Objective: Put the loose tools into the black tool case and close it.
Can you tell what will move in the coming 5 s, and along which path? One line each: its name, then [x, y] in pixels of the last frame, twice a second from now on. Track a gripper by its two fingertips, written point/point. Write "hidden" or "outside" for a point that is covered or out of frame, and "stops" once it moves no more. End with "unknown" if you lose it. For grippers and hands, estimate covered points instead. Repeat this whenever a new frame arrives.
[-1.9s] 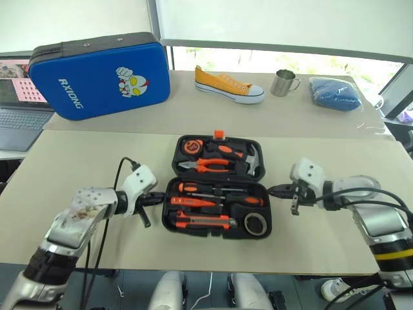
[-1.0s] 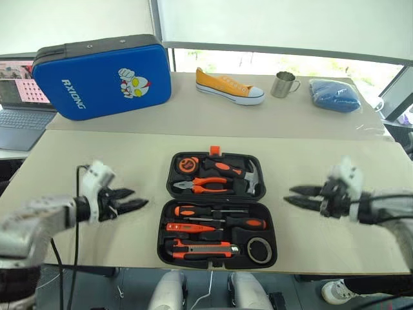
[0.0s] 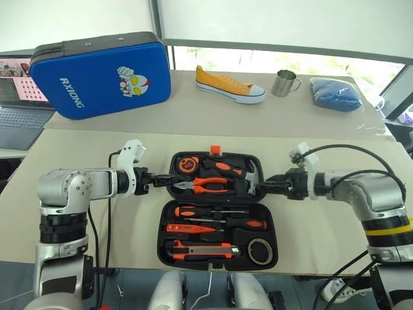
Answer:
black tool case: [217, 212] [217, 211] [218, 207] [219, 194] [222, 182] [218, 189] [214, 202] [214, 207] [214, 205] [227, 204] [228, 203]
left gripper: [179, 180]/[177, 176] [181, 182]/[177, 180] [173, 182]/[171, 178] [173, 172]/[171, 168] [175, 163]/[173, 159] [156, 167]/[146, 159] [126, 177]/[103, 162] [145, 169]/[135, 154] [170, 170]/[168, 165] [176, 191]/[174, 188] [202, 203]/[201, 199]
right gripper: [256, 187]/[264, 181] [256, 184]/[261, 180] [257, 181]/[261, 178] [262, 174]/[265, 170] [266, 169]/[269, 166] [274, 195]/[278, 184] [288, 237]/[294, 213] [271, 259]/[272, 249] [252, 248]/[252, 244] [265, 221]/[267, 219] [273, 226]/[274, 224]

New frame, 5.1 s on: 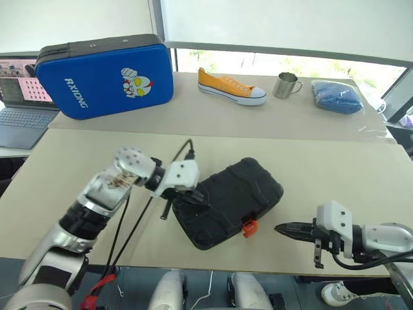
left gripper: [208, 205]/[208, 201] [214, 203]/[215, 200] [215, 201]/[216, 198] [218, 202]/[218, 198] [218, 201]/[219, 198] [221, 201]/[221, 198] [222, 202]/[223, 199] [224, 203]/[225, 199] [225, 203]/[226, 200] stops
right gripper: [274, 229]/[275, 227] [255, 234]/[256, 231] [241, 231]/[244, 227] [244, 231]/[249, 227] [243, 232]/[251, 225] [244, 232]/[253, 224] [246, 233]/[255, 224] [249, 233]/[258, 223] [252, 237]/[260, 227] [255, 242]/[261, 234] [258, 248]/[263, 241]

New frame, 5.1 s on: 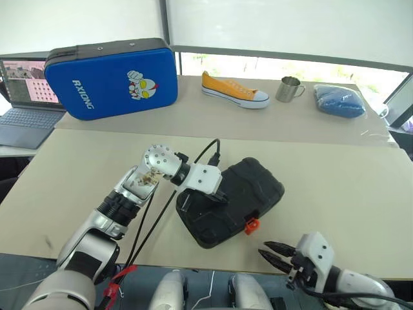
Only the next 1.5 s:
black tool case: [230, 203] [228, 201] [226, 198] [221, 196]
left gripper: [227, 203]/[228, 200] [229, 202]/[230, 198] [230, 199]/[230, 196] [221, 194]/[221, 191]
right gripper: [258, 249]/[263, 243] [252, 234]/[253, 231] [248, 223]/[250, 220] [259, 207]/[261, 205]

